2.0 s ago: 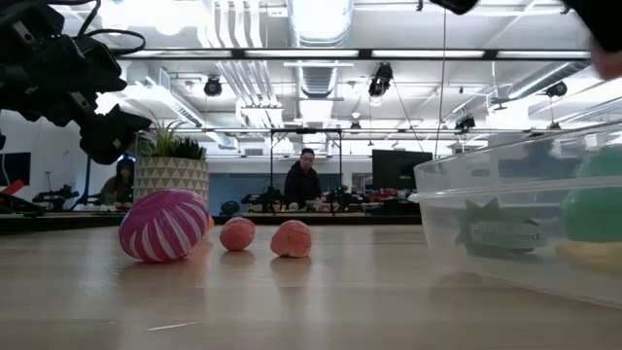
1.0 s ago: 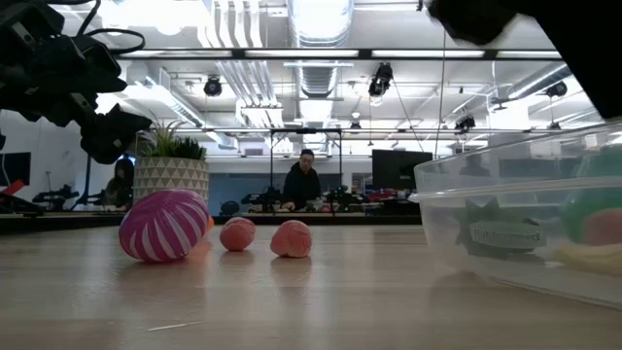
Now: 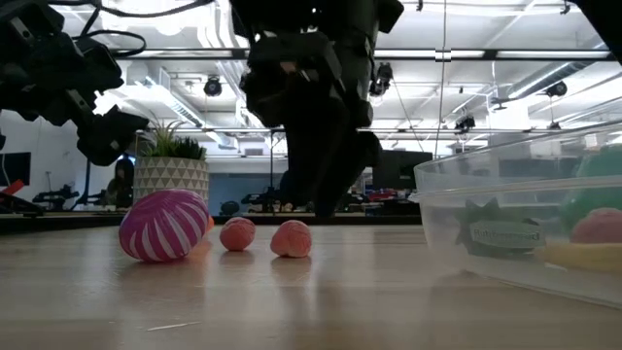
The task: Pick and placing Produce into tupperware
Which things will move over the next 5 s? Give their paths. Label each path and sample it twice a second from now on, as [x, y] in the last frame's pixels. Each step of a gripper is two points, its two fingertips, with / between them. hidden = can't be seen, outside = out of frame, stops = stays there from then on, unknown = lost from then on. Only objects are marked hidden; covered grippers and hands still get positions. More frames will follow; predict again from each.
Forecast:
pink toy peach: [602, 232] [602, 232] [602, 232] [602, 232] [602, 232] [602, 232] [602, 232] [605, 232] [618, 232] stops
pink toy peach: [291, 239] [291, 239] [291, 239] [291, 239] [289, 239] [331, 168] [415, 98] [552, 172] [570, 231] stops
robot's left gripper: [138, 121]/[114, 85] [133, 84]/[102, 43] [103, 94]/[68, 52] [102, 98]/[67, 57] [102, 98]/[67, 56] [101, 100]/[67, 58] [101, 101]/[67, 60] [114, 37]/outside [115, 15]/outside [122, 19]/outside [121, 26]/outside
robot's right gripper: [300, 203]/[321, 216] [292, 211]/[309, 218] [282, 216]/[300, 222] [284, 232]/[303, 238] [281, 254]/[301, 260] [291, 239]/[300, 242] [428, 87]/[436, 104] [557, 169]/[572, 175] [438, 135]/[484, 152] [371, 73]/[419, 102] outside/[419, 17]

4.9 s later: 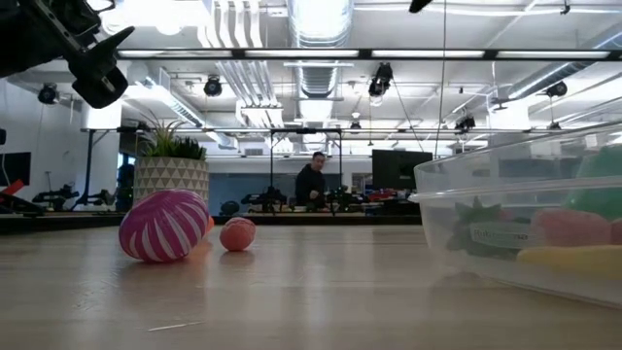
green toy cabbage: hidden hidden hidden hidden hidden hidden hidden [4, 223] [15, 223] [37, 225] [63, 226]
robot's left gripper: [123, 25]/outside [120, 16]/outside [100, 51]/[81, 6] [85, 61]/[65, 20] [37, 106]/[17, 76] outside outside outside outside [75, 122]/[58, 90] [38, 167]/outside
robot's right gripper: outside/[411, 15] [441, 42]/[465, 62] [439, 65]/[460, 84] [405, 45]/[416, 68] [444, 59]/[452, 79] [463, 70]/[471, 89] [466, 78]/[474, 96] [466, 80]/[475, 98] [468, 86]/[478, 104] [474, 97]/[485, 115] [474, 97]/[485, 116]

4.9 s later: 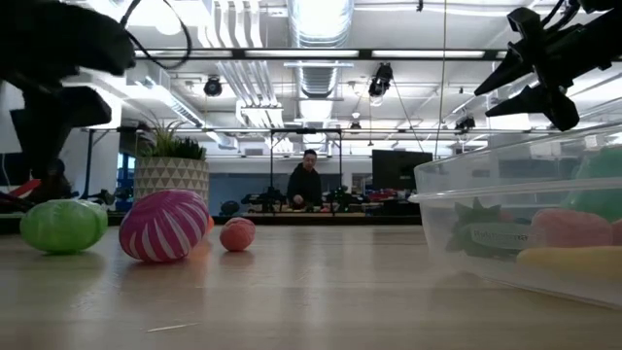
green toy cabbage: [63, 226] [63, 226] [64, 226] [66, 227] [67, 227] [65, 221] [92, 176] [200, 80] [327, 83] [455, 87] [534, 86]
robot's left gripper: [30, 159]/outside [76, 164]/[37, 146] [80, 195]/[40, 186] [90, 211]/[48, 209] [90, 212]/[45, 212] [88, 217]/[45, 218] [102, 172]/[66, 162] [216, 74]/[197, 49] [373, 34]/outside [513, 53]/outside [532, 66]/outside
robot's right gripper: [474, 97]/[485, 116] [477, 102]/[488, 120] [480, 105]/[490, 123] [480, 105]/[490, 123] [482, 108]/[493, 126] [481, 103]/[492, 122] [480, 97]/[490, 116] [466, 57]/[472, 82] [465, 46]/[469, 73] [467, 45]/[470, 73] [470, 54]/[474, 81]

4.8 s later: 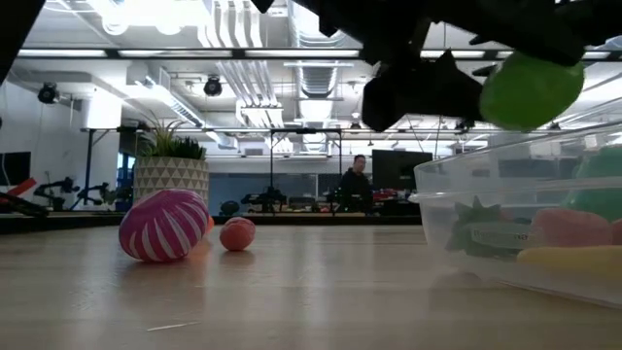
pink toy peach: [570, 231] [570, 231] [570, 231] [522, 237] [493, 241] stops
green toy cabbage: [532, 88] [538, 83] [540, 88] [562, 172] [575, 223] stops
purple striped toy onion: [163, 226] [163, 226] [163, 226] [163, 226] [163, 226] [163, 226] [163, 226] [170, 226] [198, 226] [204, 226] [194, 226]
robot's left gripper: [530, 60]/outside [512, 84]/[570, 23] [530, 67]/outside [510, 97]/outside [227, 101]/[255, 76] [137, 133]/[182, 115] [156, 156]/[208, 133] [141, 183]/[190, 167] [151, 204]/[202, 185] [180, 200]/[230, 180] [211, 205]/[261, 185]
robot's right gripper: [469, 48]/[471, 75] [472, 59]/[476, 85] [472, 59]/[476, 85] [472, 59]/[476, 85] [472, 61]/[476, 87] [469, 52]/[471, 79] stops

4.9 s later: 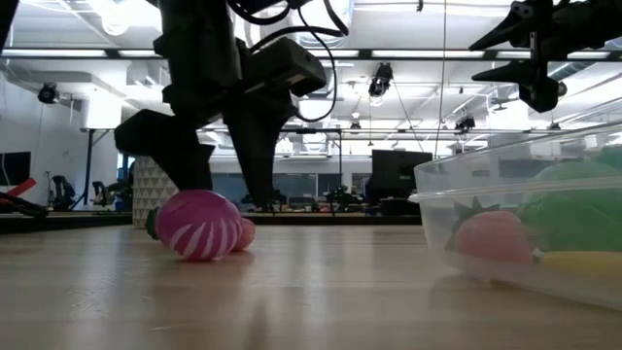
purple striped toy onion: [198, 226] [177, 226] [156, 227] [135, 227] [167, 193] [286, 95] [433, 53] [526, 134] [619, 214] hidden hidden
robot's left gripper: [216, 200]/[265, 180] [181, 211]/[230, 189] [147, 214]/[195, 192] [128, 230]/[169, 212] [134, 223]/[167, 207] [291, 100]/[330, 49] [433, 26]/outside [556, 45]/outside [558, 67]/outside [305, 127]/[339, 94] [241, 145]/[225, 140]
robot's right gripper: [468, 54]/[471, 80] [468, 55]/[471, 81] [468, 55]/[471, 81] [468, 55]/[471, 81] [467, 57]/[471, 82] [468, 61]/[473, 86] [469, 61]/[473, 86] [463, 66]/[468, 91] stops

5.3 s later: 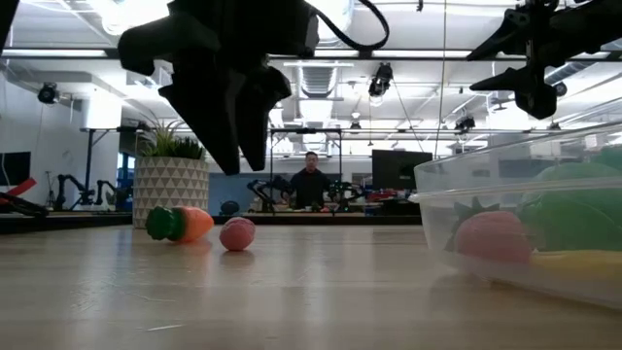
pink toy peach: [237, 234] [237, 234] [237, 234] [237, 234] [237, 234] [256, 213] [351, 117] [459, 87] [526, 156] [568, 233] [563, 233]
robot's left gripper: [263, 149]/[242, 151] [258, 179]/[237, 179] [257, 199]/[237, 199] [256, 204]/[243, 205] [250, 221]/[239, 222] [256, 215]/[251, 215] [359, 77]/[362, 64] [466, 35]/[477, 8] [502, 86]/[531, 38] [467, 84]/[512, 1] [226, 129]/[247, 124]

